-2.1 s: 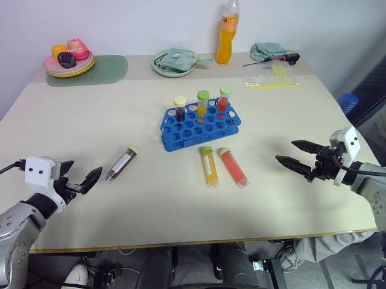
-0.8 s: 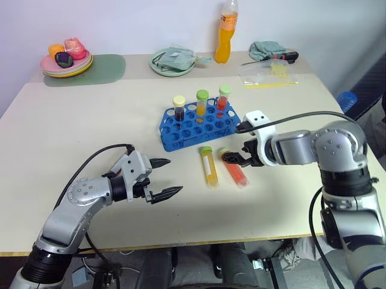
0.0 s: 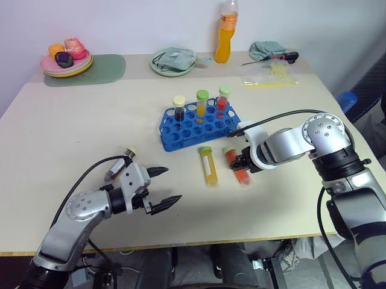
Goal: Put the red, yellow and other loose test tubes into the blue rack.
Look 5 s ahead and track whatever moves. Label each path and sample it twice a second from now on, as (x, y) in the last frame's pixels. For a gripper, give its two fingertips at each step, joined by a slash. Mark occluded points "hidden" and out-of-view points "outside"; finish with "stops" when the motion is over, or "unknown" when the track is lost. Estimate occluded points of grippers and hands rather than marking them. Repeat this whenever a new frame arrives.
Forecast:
red test tube with light green cap: (237, 166) (233, 124) (238, 100) (235, 104) (232, 108) (231, 115) stops
yellow test tube with green cap: (209, 167) (209, 167) (209, 167) (209, 167) (209, 167) (209, 167) (209, 167) (209, 167) (213, 158) (216, 134) (213, 110)
left gripper: (169, 169)/(182, 195) (159, 160)/(176, 182) (163, 141)/(183, 160) (169, 139)/(190, 159) (169, 140)/(190, 161) (164, 142)/(184, 163) (139, 140)/(158, 158) (140, 146)/(158, 165) (144, 151)/(163, 171) (151, 149)/(169, 170) (162, 144)/(180, 164)
right gripper: (230, 167)/(239, 160) (227, 126)/(238, 121) (231, 98)/(246, 97) (229, 100)/(243, 100) (227, 101)/(243, 100) (227, 101)/(250, 97) (215, 143)/(235, 133) (200, 157)/(214, 152) (205, 154)/(216, 149) (208, 130)/(220, 126) (207, 105)/(221, 103)

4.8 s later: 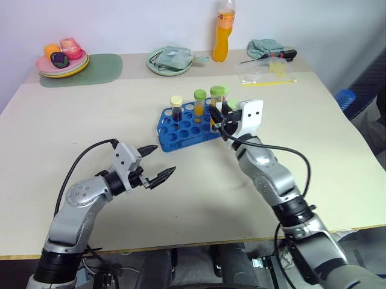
yellow test tube with green cap: (216, 110) (209, 111) (208, 113) (208, 119) (208, 121) (208, 121) (208, 121) (213, 121) stops
dark brown test tube with cream cap: hidden hidden hidden hidden hidden (121, 164) (116, 163) (158, 129) (194, 119) stops
left gripper: (159, 146)/(176, 166) (167, 141)/(185, 162) (165, 143)/(184, 164) (155, 141)/(174, 161) (139, 148)/(148, 161) (126, 155)/(129, 163) (119, 155)/(124, 161) (155, 120)/(167, 125) (188, 111)/(201, 115) stops
right gripper: (209, 104)/(224, 102) (203, 105)/(217, 104) (202, 107)/(216, 106) (198, 106)/(221, 98) (194, 141)/(211, 119) (190, 171)/(199, 141) (188, 177)/(197, 145) (194, 166)/(207, 141) (204, 157)/(221, 138) (207, 158)/(223, 139) (207, 158)/(224, 140)

